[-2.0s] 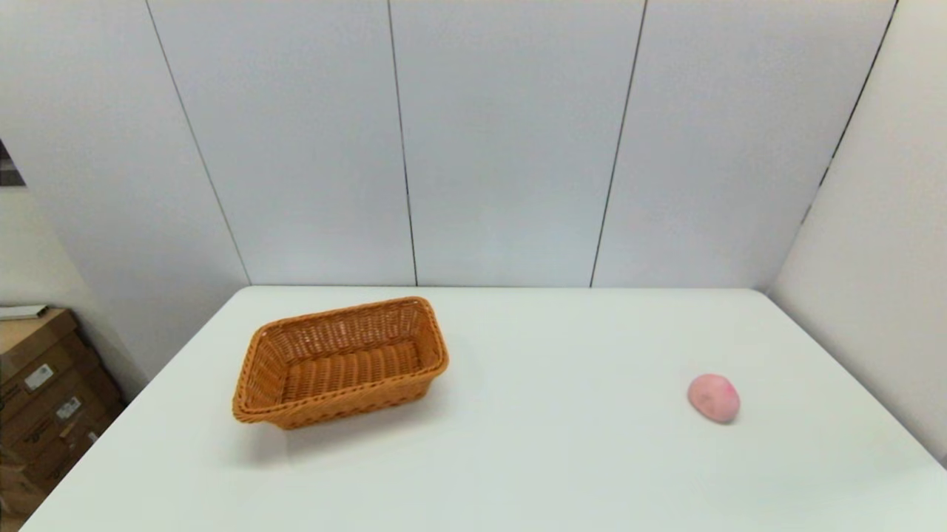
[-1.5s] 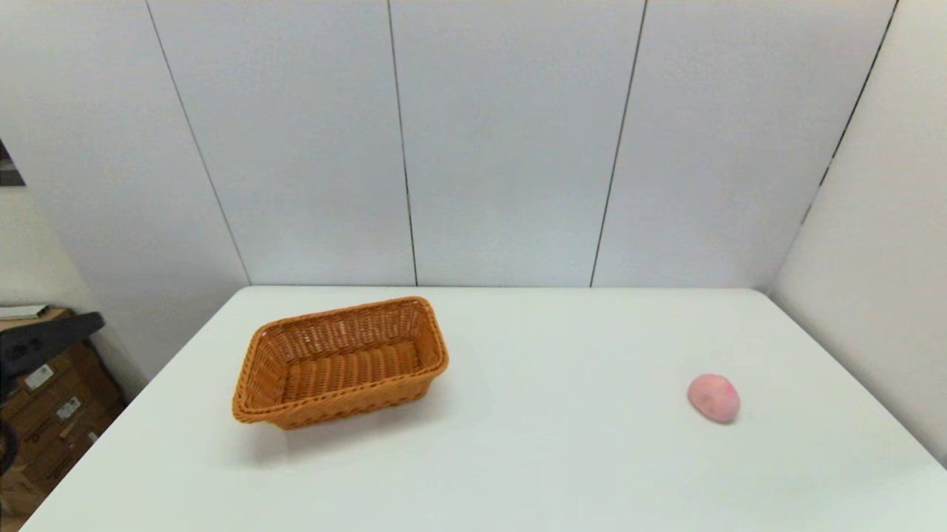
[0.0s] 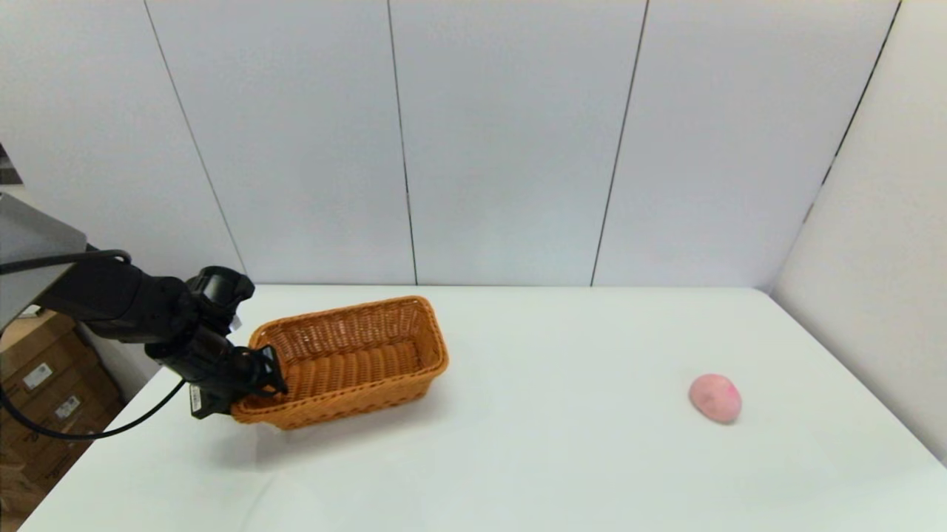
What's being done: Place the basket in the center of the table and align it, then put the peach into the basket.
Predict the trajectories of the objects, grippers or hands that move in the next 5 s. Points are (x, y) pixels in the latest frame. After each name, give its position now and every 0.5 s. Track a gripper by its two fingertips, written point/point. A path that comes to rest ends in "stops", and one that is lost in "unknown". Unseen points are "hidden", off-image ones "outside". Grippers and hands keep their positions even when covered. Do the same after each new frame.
brown wicker basket: (342, 364) (354, 354) (370, 338) (426, 353) (509, 375) (516, 390) stops
robot's left gripper: (245, 410)/(281, 391) (259, 395)/(271, 389) (291, 376)/(298, 370) (343, 378)/(351, 374) (415, 384)/(423, 381) (406, 398)/(436, 389) (369, 359)/(416, 346) (234, 320)/(302, 306) (64, 403)/(168, 387) outside outside

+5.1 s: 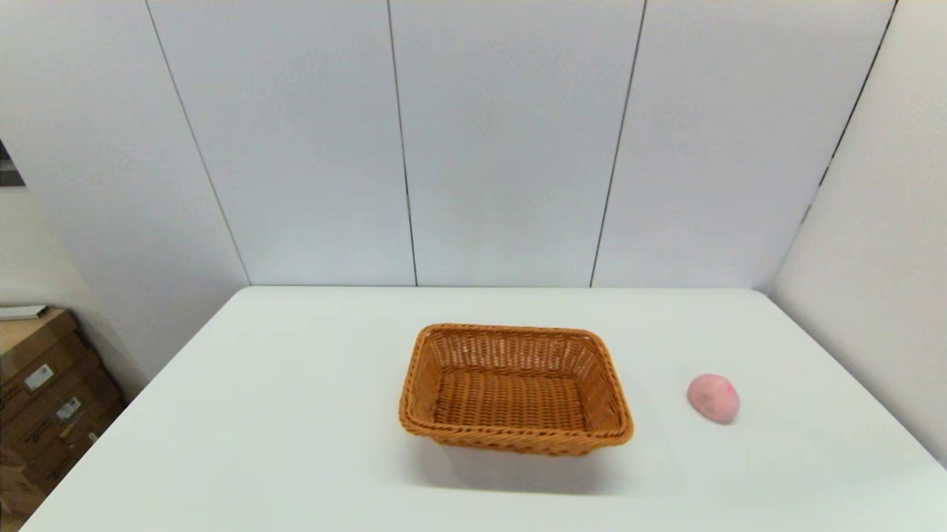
pink peach: (715, 398) (715, 398) (715, 398) (715, 398) (715, 398) (715, 398) (715, 398) (715, 397) (718, 392) (718, 380) (700, 353)
robot's right gripper: outside outside outside (944, 471)/outside (779, 380)/(869, 383) (709, 372)/(784, 377) (687, 376)/(754, 382) (692, 388)/(725, 392) (711, 388)/(714, 389) (717, 372)/(720, 373) (691, 345)/(694, 346)

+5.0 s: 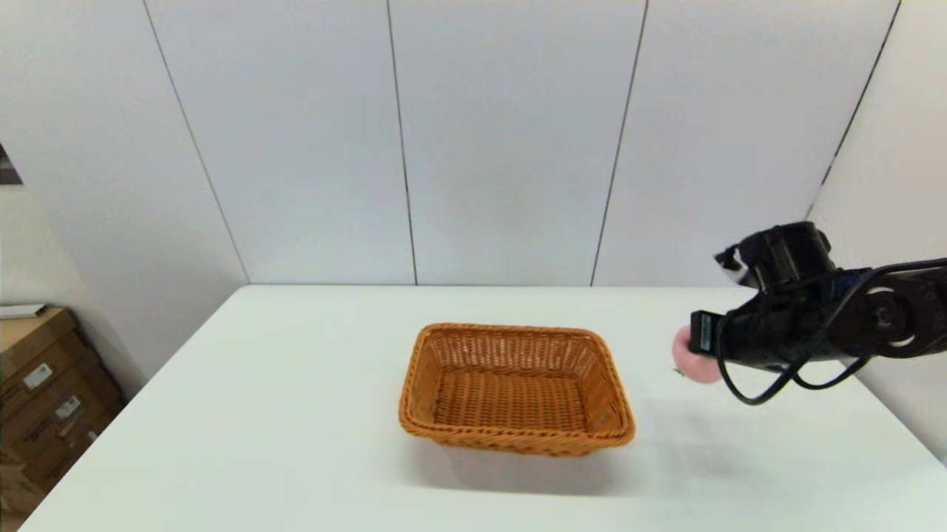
pink peach: (700, 353) (622, 341) (557, 355) (540, 392) stops
robot's right gripper: (691, 345)/(694, 346) (612, 330)/(615, 330) (542, 344)/(550, 344) (526, 351)/(566, 348) (594, 311)/(648, 318) (734, 290)/(799, 307) (735, 295)/(804, 310) (810, 340)/(891, 352) outside outside outside

